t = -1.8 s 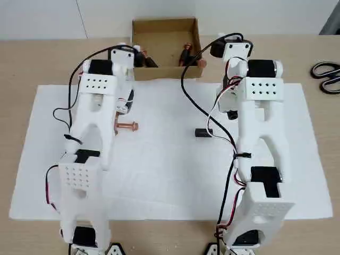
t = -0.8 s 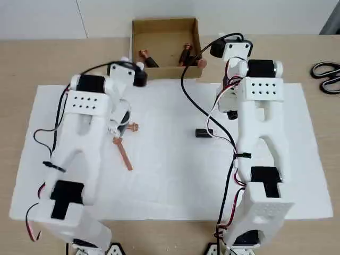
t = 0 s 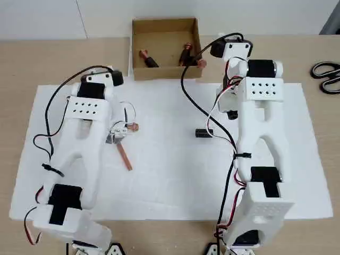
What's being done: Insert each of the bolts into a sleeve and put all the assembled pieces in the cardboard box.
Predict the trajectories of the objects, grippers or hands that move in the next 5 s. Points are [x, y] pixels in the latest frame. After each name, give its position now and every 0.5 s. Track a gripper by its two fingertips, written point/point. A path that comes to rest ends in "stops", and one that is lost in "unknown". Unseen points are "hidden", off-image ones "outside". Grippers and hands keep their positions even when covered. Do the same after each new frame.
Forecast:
copper bolt: [123, 154] [123, 154] [123, 154] [135, 151] [137, 150] [137, 150] [137, 150] [137, 150] [136, 150] [133, 151] [131, 146]
left gripper: [106, 141]/[115, 142] [106, 143]/[114, 146] [106, 145]/[114, 148] [109, 148]/[116, 150] [113, 145]/[121, 146] [117, 141]/[125, 143] [121, 139]/[129, 141] [126, 137]/[135, 139] [129, 138]/[139, 140] [130, 143]/[138, 145] [129, 139]/[137, 141]

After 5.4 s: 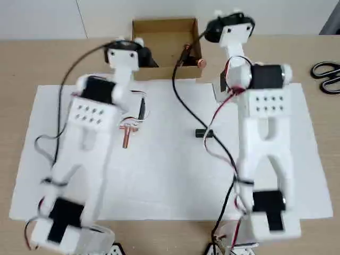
copper bolt: [127, 133] [101, 103] [111, 100] [114, 99] [123, 103] [132, 108] [140, 112] [139, 113] [136, 114] [135, 122] [136, 126]
black sleeve: hidden [216, 106] [201, 120] hidden hidden hidden [154, 145] stops
left gripper: [124, 126]/[132, 127] [96, 106]/[108, 106] [106, 102]/[118, 100] [109, 101]/[121, 98] [118, 105]/[130, 103] [128, 110]/[139, 108] [135, 113]/[146, 112] [134, 114]/[145, 112] [131, 115]/[142, 113] [131, 123]/[142, 121] [132, 128]/[143, 126]
right gripper: [222, 97]/[235, 96] [208, 110]/[223, 105] [194, 123]/[208, 117] [167, 143]/[178, 136] [161, 146]/[172, 138] [154, 148]/[166, 140] [149, 149]/[160, 141] stops

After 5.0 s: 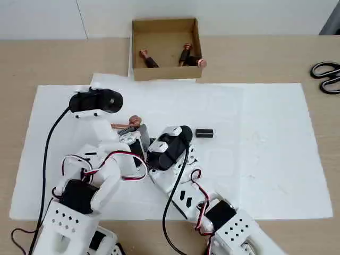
copper bolt: [136, 126] [139, 131] [141, 137] [152, 142] [151, 142] hidden hidden hidden hidden hidden [176, 55]
black sleeve: [152, 145] [152, 145] hidden [153, 145] [152, 145] hidden hidden hidden hidden hidden [175, 58]
left gripper: [132, 128]/[143, 126] [135, 133]/[146, 132] [137, 139]/[148, 137] [120, 135]/[142, 133] [84, 134]/[113, 127] [67, 151]/[94, 148] [68, 153]/[95, 149] stops
right gripper: [147, 149]/[158, 141] [147, 150]/[158, 142] [147, 150]/[158, 142] [147, 148]/[159, 140] [157, 141]/[169, 135] [174, 120]/[185, 114] [172, 89]/[183, 85] [170, 58]/[181, 55] [169, 54]/[181, 51] [173, 49]/[189, 46] [186, 41]/[203, 37]

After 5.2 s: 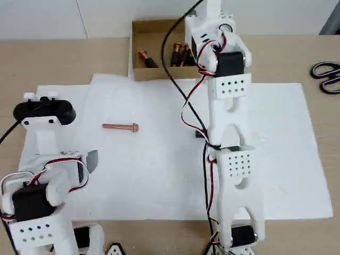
right gripper: [191, 37]/[209, 33] [207, 46]/[228, 43] [213, 70]/[233, 69] [212, 111]/[231, 108] [203, 129]/[221, 122] [197, 136]/[215, 127] [197, 138]/[215, 128] [200, 138]/[216, 130] [205, 136]/[218, 131] [203, 132]/[216, 128] [203, 130]/[216, 128]

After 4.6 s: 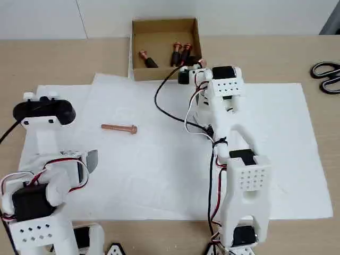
copper bolt: [120, 128] [120, 128] [120, 128] [120, 128] [120, 128] [120, 128] hidden hidden [124, 101] [121, 109] [118, 121]
black sleeve: [209, 130] [210, 130] [213, 126] [217, 121] [220, 116] [220, 116] [220, 116] [220, 116] [218, 116] hidden hidden
left gripper: [70, 154]/[96, 151] [70, 154]/[96, 151] [80, 144]/[100, 148] [93, 132]/[106, 144] [107, 122]/[112, 140] [118, 121]/[120, 136] [122, 122]/[123, 133] [126, 120]/[129, 127] [123, 106]/[131, 112] [117, 106]/[128, 110] [115, 116]/[126, 120]
right gripper: [203, 131]/[216, 128] [203, 130]/[216, 128] [207, 126]/[219, 123] [211, 120]/[224, 117] [214, 115]/[227, 113] [214, 115]/[227, 113] [214, 115]/[227, 113] [214, 115]/[227, 113] [211, 115]/[224, 112] [209, 106]/[223, 103] [212, 113]/[226, 110]

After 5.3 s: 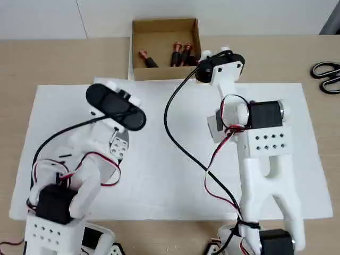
copper bolt: [117, 127] [115, 121] [119, 105] [121, 103] [127, 103] [140, 105] [144, 98] [149, 94] [154, 94] [156, 95] [156, 97]
black sleeve: hidden [226, 109] [205, 122] [189, 132] [177, 140] [175, 147] [174, 146] [173, 140] [170, 137] [170, 133] [171, 129]
left gripper: [114, 122]/[125, 125] [111, 118]/[123, 120] [114, 104]/[126, 103] [116, 102]/[128, 100] [122, 102]/[134, 100] [134, 104]/[146, 104] [139, 97]/[151, 96] [144, 93]/[155, 91] [149, 94]/[161, 93] [151, 95]/[163, 94] [151, 95]/[163, 95]
right gripper: [215, 125]/[229, 122] [219, 114]/[234, 110] [198, 126]/[212, 120] [183, 135]/[196, 129] [170, 143]/[184, 137] [168, 151]/[182, 144] [167, 149]/[180, 143] [166, 144]/[179, 137] [164, 140]/[177, 133] [164, 137]/[177, 130] [165, 133]/[178, 127]

